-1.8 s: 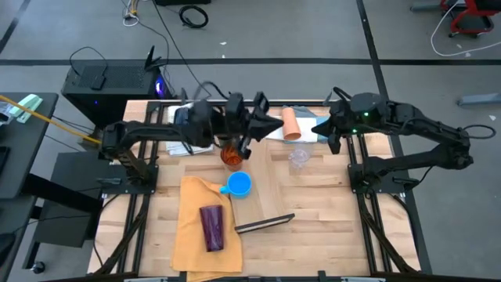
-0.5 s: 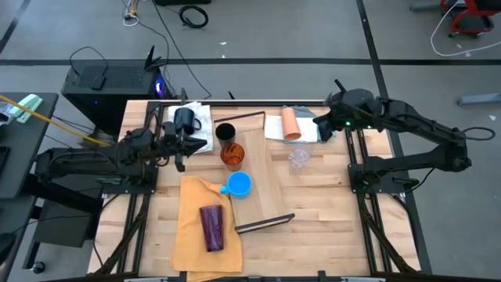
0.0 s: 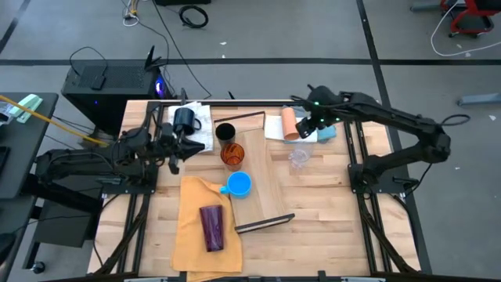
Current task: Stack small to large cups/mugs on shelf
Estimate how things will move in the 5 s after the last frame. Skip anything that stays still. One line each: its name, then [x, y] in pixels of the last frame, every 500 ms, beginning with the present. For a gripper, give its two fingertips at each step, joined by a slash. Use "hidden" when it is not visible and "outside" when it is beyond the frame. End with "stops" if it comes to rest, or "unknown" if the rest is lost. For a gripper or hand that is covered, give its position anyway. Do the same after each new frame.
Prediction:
clear plastic cup: [298, 160] [298, 160] [298, 160] [298, 160] [298, 160] [298, 160] [297, 158] [294, 154] [290, 152] [282, 165] [265, 188]
robot's right gripper: [299, 128]/[305, 125] [306, 141]/[314, 135] [307, 146]/[315, 141] [304, 148]/[311, 144] [304, 147]/[308, 144] [303, 146]/[307, 144] [305, 145]/[305, 145] [304, 144]/[304, 144] [303, 140]/[303, 140] [293, 150]/[294, 150] [275, 179]/[276, 179]

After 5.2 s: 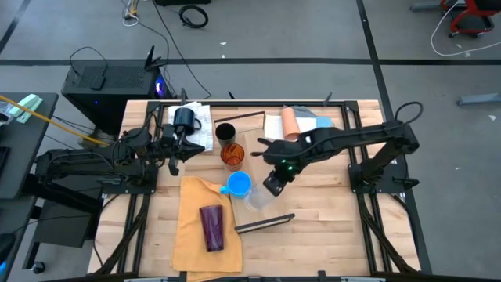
clear plastic cup: [258, 199] [253, 201] [247, 203] [243, 206] [243, 208] [243, 210] [243, 211] stops
robot's right gripper: [269, 187]/[269, 186] [258, 189]/[258, 189] [258, 191]/[259, 191] [257, 194]/[257, 194] [256, 198]/[257, 198] [255, 201]/[256, 201] [254, 203]/[255, 202] [254, 202]/[255, 202] [255, 207]/[256, 207] [254, 207]/[256, 205] [250, 208]/[253, 205]

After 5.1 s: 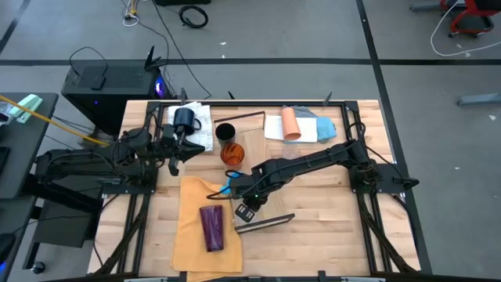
robot's left gripper: [205, 148]/[205, 149] [205, 148]/[205, 149] [205, 151]/[205, 152] [205, 158]/[204, 159] [200, 179]/[198, 185] [204, 199]/[201, 209] [208, 212]/[204, 222] [209, 209]/[206, 219] [212, 199]/[210, 209] [217, 195]/[213, 206] [217, 203]/[212, 214]
robot's right gripper: [251, 208]/[253, 206] [251, 202]/[253, 200] [287, 176]/[289, 173] [298, 161]/[301, 158] stops

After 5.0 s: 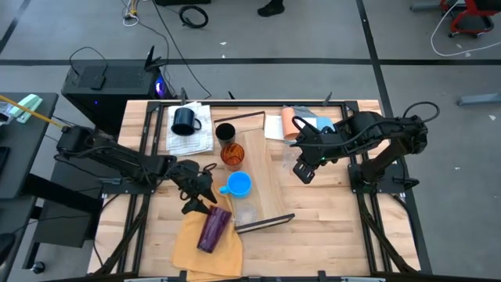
tall purple tumbler: [214, 229] [216, 229] [218, 229] [219, 230] [214, 235] [220, 230] [245, 181] [260, 130] stops
robot's left gripper: [217, 203]/[212, 214] [219, 207]/[214, 217] [218, 210]/[215, 215] [213, 217]/[212, 218] [206, 224]/[206, 224] [202, 224]/[202, 224] [225, 175]/[225, 175] [246, 117]/[246, 118] [262, 131]/[262, 131] [254, 133]/[254, 134] [254, 137]/[253, 137]
robot's right gripper: [298, 161]/[300, 159] [298, 161]/[300, 159] [298, 160]/[300, 157] [297, 160]/[300, 157] [298, 159]/[300, 157] [298, 159]/[300, 157] [300, 156]/[302, 154] [316, 142]/[317, 140] [317, 139]/[318, 137] stops

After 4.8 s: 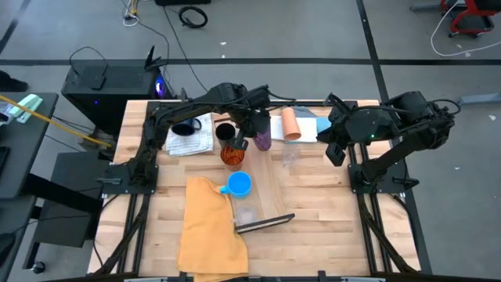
robot's left gripper: [255, 136]/[255, 137] [252, 135]/[251, 136] [251, 134]/[250, 135] [250, 135]/[250, 135] [250, 136]/[249, 137] [252, 134]/[250, 139] [252, 127]/[249, 137] [255, 128]/[252, 138] [265, 121]/[262, 134] [243, 103]/[241, 120] [226, 112]/[224, 128]
robot's right gripper: [317, 139]/[319, 136] [317, 137]/[318, 135] [317, 137]/[318, 135] [317, 137]/[318, 135] [317, 137]/[319, 135] [317, 137]/[319, 135] [317, 137]/[318, 135] [317, 137]/[318, 135] [317, 122]/[319, 119] [307, 101]/[309, 99] [296, 136]/[297, 135]

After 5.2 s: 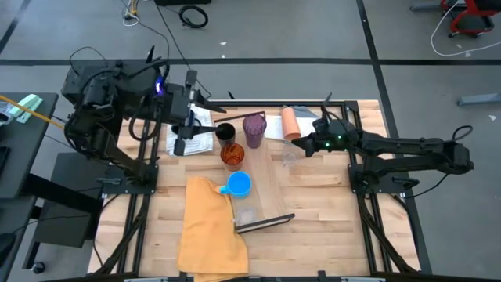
peach plastic cup: [290, 124] [290, 124] [290, 124] [290, 124] [290, 124] [289, 122] [288, 118] [286, 115] stops
robot's left gripper: [226, 112]/[224, 128] [224, 112]/[222, 127] [224, 94]/[223, 109] [221, 82]/[222, 96] [217, 78]/[218, 91] [215, 78]/[217, 90] [215, 78]/[217, 90] [215, 79]/[216, 90] stops
robot's right gripper: [291, 141]/[292, 140] [289, 136]/[290, 134] [288, 129]/[288, 128] [300, 136]/[301, 134] [299, 137]/[303, 131] [294, 135]/[299, 128] [295, 117]/[300, 112] [293, 111]/[296, 107] [289, 111]/[290, 109] [296, 116]/[300, 107] [297, 118]/[299, 107]

